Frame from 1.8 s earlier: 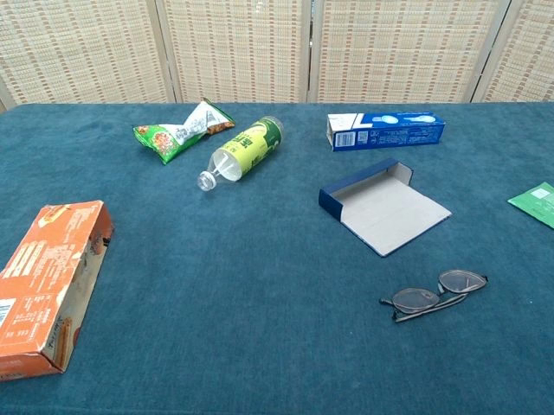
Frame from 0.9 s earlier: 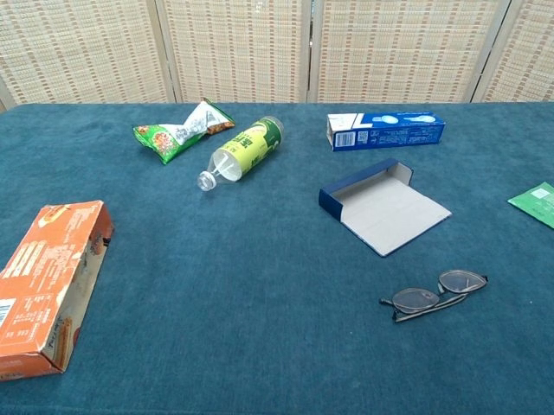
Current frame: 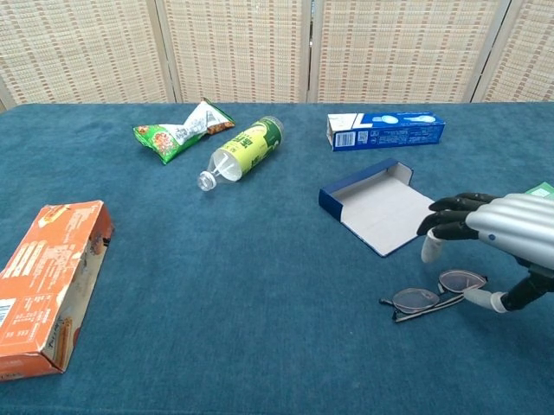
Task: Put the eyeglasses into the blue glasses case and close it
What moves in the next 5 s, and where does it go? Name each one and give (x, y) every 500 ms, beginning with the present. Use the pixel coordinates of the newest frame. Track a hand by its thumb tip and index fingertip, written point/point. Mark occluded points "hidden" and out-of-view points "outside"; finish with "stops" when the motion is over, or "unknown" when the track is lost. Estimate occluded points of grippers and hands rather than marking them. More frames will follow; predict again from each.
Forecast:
thin-framed eyeglasses: (435, 295) (436, 297) (436, 297) (437, 290) (437, 238) (418, 201) (397, 188) (386, 195) (385, 207) (383, 205) (372, 196)
silver five-fingered robot hand: (466, 294)/(427, 259) (453, 299)/(426, 278) (443, 300)/(427, 290) (443, 291)/(435, 285) (443, 234)/(437, 230) (424, 196)/(419, 192) (408, 189)/(385, 165) (391, 196)/(359, 146) (393, 205)/(351, 141) (388, 202)/(354, 136) (371, 194)/(340, 129)

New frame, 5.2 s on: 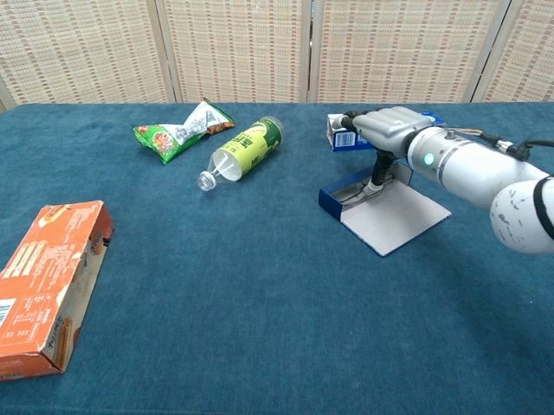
thin-framed eyeglasses: (368, 192) (369, 193) (369, 193) (369, 193) (369, 193) (369, 193) (368, 192) (360, 190) (348, 187) stops
dark blue glasses case: (384, 206) (384, 206) (384, 206) (384, 206) (384, 206) (384, 206) (383, 205) (374, 201) (354, 190) (351, 188) (351, 188)
silver five-fingered robot hand: (364, 190)/(334, 126) (367, 192)/(335, 127) (368, 194)/(337, 127) (426, 206)/(386, 130) (450, 220)/(406, 145) (447, 224)/(403, 152) (442, 224)/(398, 152) (430, 216)/(387, 149) (404, 195)/(368, 140) (391, 200)/(371, 175) (389, 195)/(383, 183)

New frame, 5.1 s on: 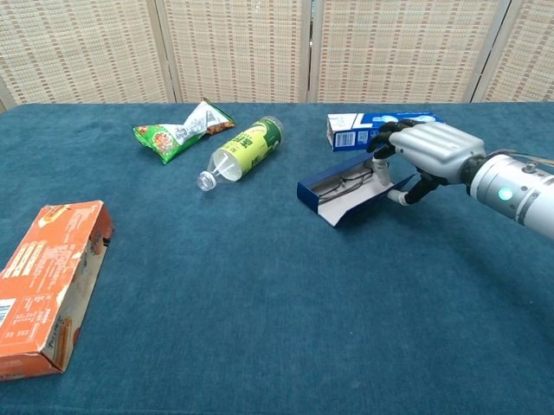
thin-framed eyeglasses: (345, 186) (344, 186) (382, 209) (406, 224) (413, 227) hidden hidden hidden hidden hidden hidden
dark blue glasses case: (351, 188) (350, 188) (392, 208) (417, 221) (422, 224) (420, 220) (415, 221) (415, 221) (415, 221) (404, 220) (397, 220)
silver five-fingered robot hand: (389, 194)/(386, 183) (390, 195)/(388, 188) (434, 216)/(433, 208) (458, 224)/(458, 216) (460, 220)/(461, 213) (448, 204)/(448, 195) (428, 200)/(399, 163) (427, 199)/(391, 147) (445, 226)/(411, 191) (430, 227)/(396, 183) (471, 207)/(429, 141)

